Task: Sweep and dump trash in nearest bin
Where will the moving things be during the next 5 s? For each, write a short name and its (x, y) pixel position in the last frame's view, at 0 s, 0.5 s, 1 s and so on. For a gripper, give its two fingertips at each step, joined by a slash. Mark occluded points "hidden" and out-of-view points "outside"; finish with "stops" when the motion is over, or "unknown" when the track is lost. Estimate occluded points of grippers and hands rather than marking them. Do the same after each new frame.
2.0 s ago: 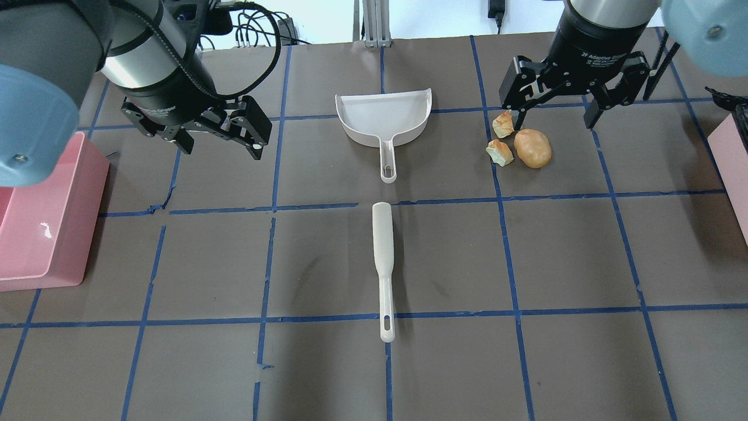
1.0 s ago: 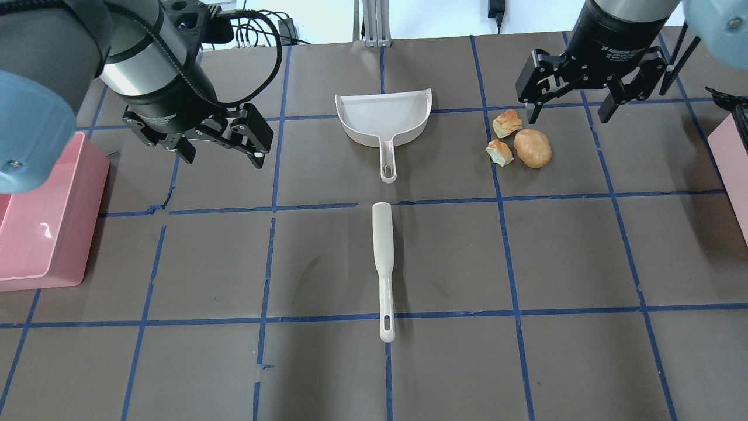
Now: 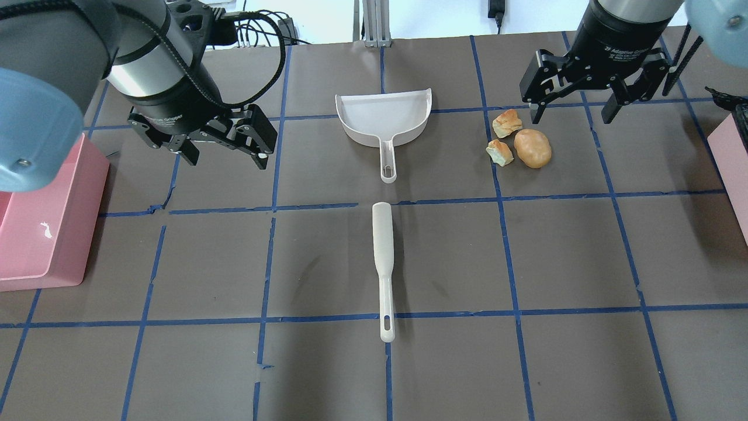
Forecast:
white hand brush: (383, 268) (383, 268) (383, 268) (383, 268) (383, 268) (383, 268) (384, 268) (400, 269) (398, 265) (381, 251) (352, 216)
robot's left gripper: (200, 159)/(263, 162) (213, 173)/(275, 177) (305, 254)/(363, 265) (366, 299)/(417, 310) (365, 318)/(413, 328) (366, 320)/(410, 329) (375, 320)/(404, 325) (384, 320)/(395, 322) (384, 316)/(395, 318) (369, 314)/(381, 316) (340, 272)/(353, 273)
robot's right gripper: (536, 120)/(601, 120) (537, 119)/(602, 119) (542, 118)/(607, 117) (557, 116)/(622, 115) (560, 118)/(625, 117) (560, 118)/(625, 117) (561, 118)/(626, 117) (561, 118)/(626, 117) (562, 117)/(626, 117) (560, 118)/(624, 117) (557, 121)/(621, 120)

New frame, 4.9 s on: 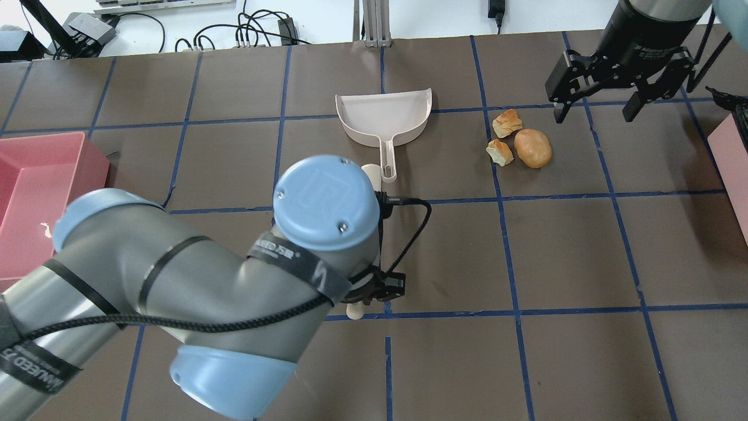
white hand brush: (363, 239) (310, 130) (239, 64) (215, 50) (204, 47) (205, 49) (206, 51) stops
white dustpan: (385, 124) (385, 124) (385, 124) (385, 124) (385, 124) (385, 124) (385, 124) (385, 124) (389, 122) (400, 107) (438, 79)
robot's left gripper: (350, 293)/(363, 294) (279, 170)/(294, 171) (198, 110)/(214, 110) (171, 101)/(186, 101) (172, 104)/(187, 103) (173, 108)/(189, 108) (174, 112)/(190, 111) stops
robot's right gripper: (559, 120)/(622, 119) (548, 118)/(612, 117) (482, 123)/(537, 117) (396, 138)/(443, 134) (376, 163)/(419, 157) (367, 173)/(408, 167) (366, 171)/(407, 169) (369, 171)/(404, 170) (383, 170)/(398, 170) (397, 155)/(412, 155) (462, 115)/(479, 112)

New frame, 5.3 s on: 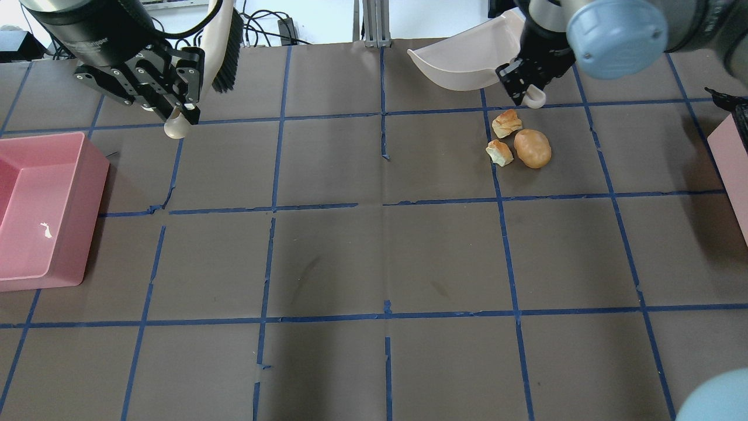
white hand brush: (212, 58) (284, 80) (356, 102) (428, 124) (455, 121) (473, 137) (474, 144) (488, 151) (495, 152) stops
white dustpan: (477, 60) (531, 82) (585, 105) (638, 128) (624, 141) (610, 146) (598, 148) (596, 149) (589, 149) stops
robot's left gripper: (180, 119)/(195, 118) (258, 143)/(273, 144) (349, 160)/(362, 163) (404, 180)/(415, 183) (441, 167)/(452, 170) (472, 188)/(482, 191) (471, 188)/(480, 190) (480, 196)/(488, 198) (482, 198)/(490, 200) (483, 195)/(492, 197) (486, 202)/(494, 203)
robot's right gripper: (521, 101)/(537, 95) (632, 99)/(644, 89) (722, 112)/(727, 99) (743, 124)/(740, 109) (720, 131)/(715, 118) (697, 135)/(692, 123) (687, 135)/(683, 123) (686, 136)/(681, 123) (678, 137)/(674, 125) stops

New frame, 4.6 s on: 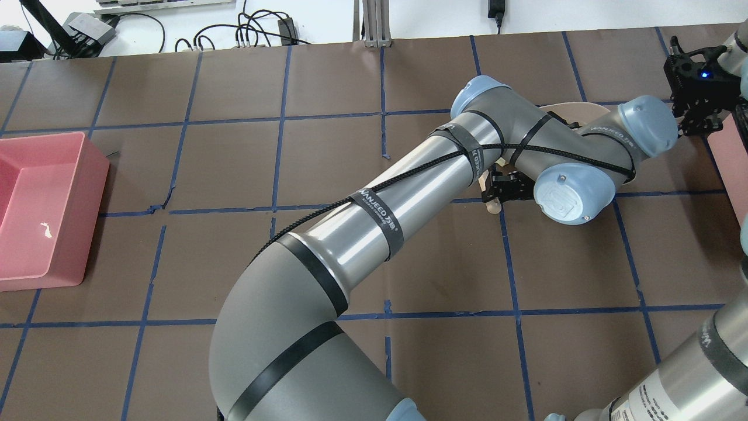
white hand brush: (497, 151) (498, 157) (503, 161) (509, 163) (520, 165) (550, 160) (578, 153) (583, 147) (555, 160) (510, 183) (466, 207)
robot's left gripper: (484, 196)/(492, 197) (487, 204)/(495, 205) (500, 207)/(508, 208) (505, 212)/(513, 213) (512, 211)/(521, 212) (529, 204)/(537, 208) (539, 197)/(547, 203) (545, 191)/(553, 197) (549, 186)/(558, 192) (525, 200)/(534, 207) (452, 252)/(464, 258)

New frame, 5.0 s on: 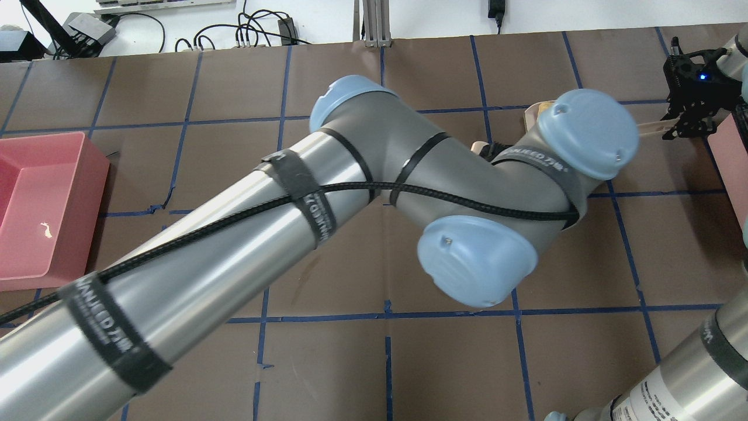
white hand brush: (463, 208) (436, 226) (409, 244) (388, 258) (385, 262) (384, 265) stops
white dustpan: (586, 146) (638, 123) (690, 99) (727, 82) hidden hidden hidden hidden hidden hidden hidden
torn bread piece: (550, 113) (617, 87) (685, 61) (733, 42) hidden hidden hidden hidden hidden hidden hidden
robot's left gripper: (446, 256)/(458, 261) (381, 301)/(393, 304) (370, 309)/(382, 311) (375, 309)/(386, 310) (377, 310)/(389, 310) (380, 316)/(391, 316) (380, 317)/(391, 317) (379, 320)/(390, 320) (367, 318)/(403, 318) (367, 309)/(409, 309) (375, 252)/(420, 255)
robot's right gripper: (668, 139)/(664, 126) (683, 131)/(681, 118) outside outside outside outside outside outside outside outside outside

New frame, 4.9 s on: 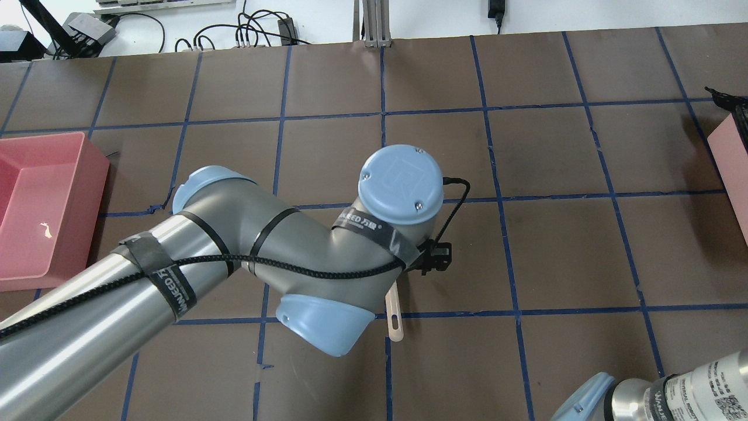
white dustpan: hidden hidden hidden hidden (723, 71) (676, 64) (565, 60) (492, 72) (426, 92) (384, 117) (370, 130)
robot's left gripper: (377, 267)/(420, 268) (333, 194)/(387, 198) (225, 143)/(282, 145) (191, 138)/(251, 140) (182, 148)/(244, 150) stops
robot's right gripper: outside outside outside outside outside (736, 82)/(747, 68) (631, 94)/(645, 84) (536, 111)/(552, 103) (461, 132)/(476, 126) (405, 156)/(420, 151) (384, 174)/(399, 170)

